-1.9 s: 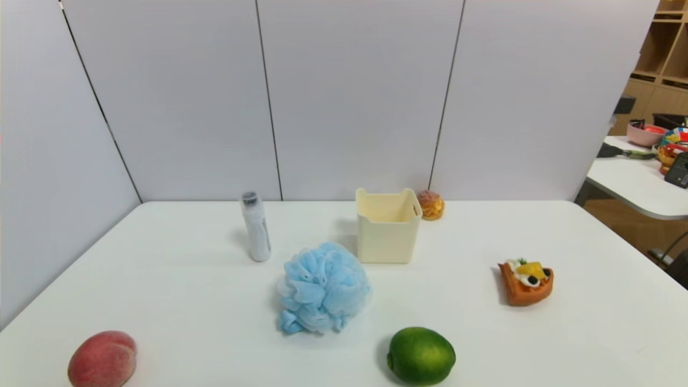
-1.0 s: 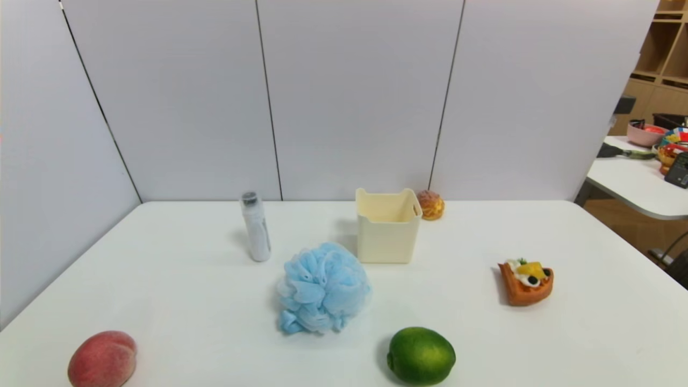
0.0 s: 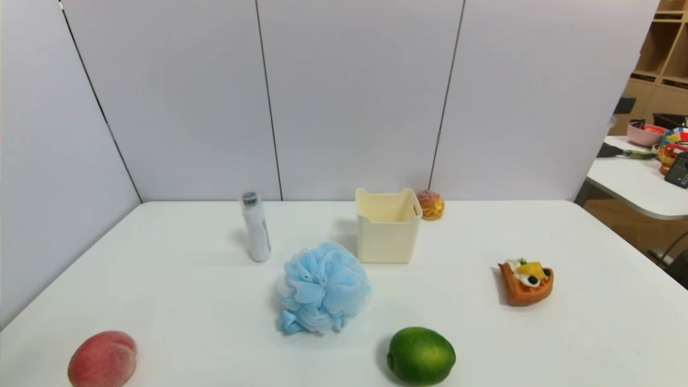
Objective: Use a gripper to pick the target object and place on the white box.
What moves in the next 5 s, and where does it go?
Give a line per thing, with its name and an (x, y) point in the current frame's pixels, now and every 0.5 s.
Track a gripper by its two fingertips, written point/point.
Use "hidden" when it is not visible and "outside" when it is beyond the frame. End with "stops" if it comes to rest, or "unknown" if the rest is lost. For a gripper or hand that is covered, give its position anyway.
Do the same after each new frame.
blue bath pouf: (325, 288) (325, 288) (325, 288) (325, 288) (327, 290) (330, 291) (335, 290) (335, 286) (334, 248) (336, 182) (337, 116)
robot's left gripper: outside (120, 86)/(180, 106) (251, 180)/(298, 210) (293, 249)/(334, 286) (306, 262)/(346, 299) (311, 272)/(349, 309) (317, 282)/(352, 317) (328, 289)/(342, 302) (302, 288)/(313, 296) (279, 216)/(291, 221) (312, 123)/(325, 126)

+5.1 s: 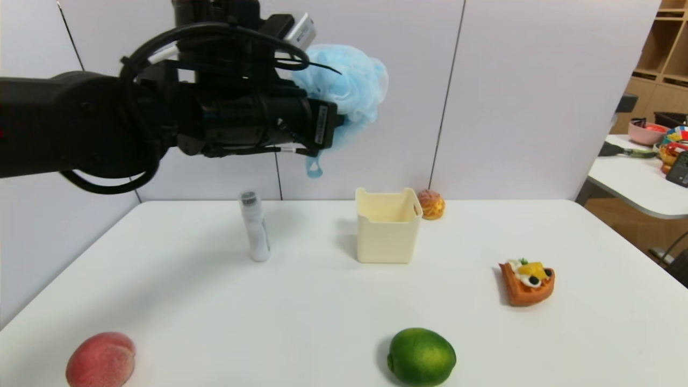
blue bath pouf: (338, 98) (391, 124) (404, 148) (398, 166) (395, 179) (394, 187) stops
black spatula with green handle: (625, 153) (625, 153) (625, 153) (625, 153) (625, 152) (633, 139) (649, 116) hidden hidden hidden hidden
robot's left gripper: (331, 114)/(344, 117) (384, 141)/(395, 145) (391, 163)/(401, 167) (383, 177)/(400, 184) (371, 172)/(404, 186) (359, 165)/(399, 182) (336, 127)/(385, 141) (242, 81)/(302, 92) (60, 66)/(149, 84) outside outside

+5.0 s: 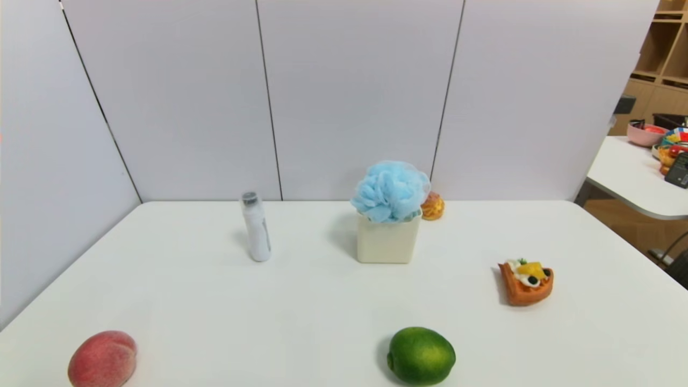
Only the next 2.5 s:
robot's left gripper: outside outside/(19, 380) outside stops

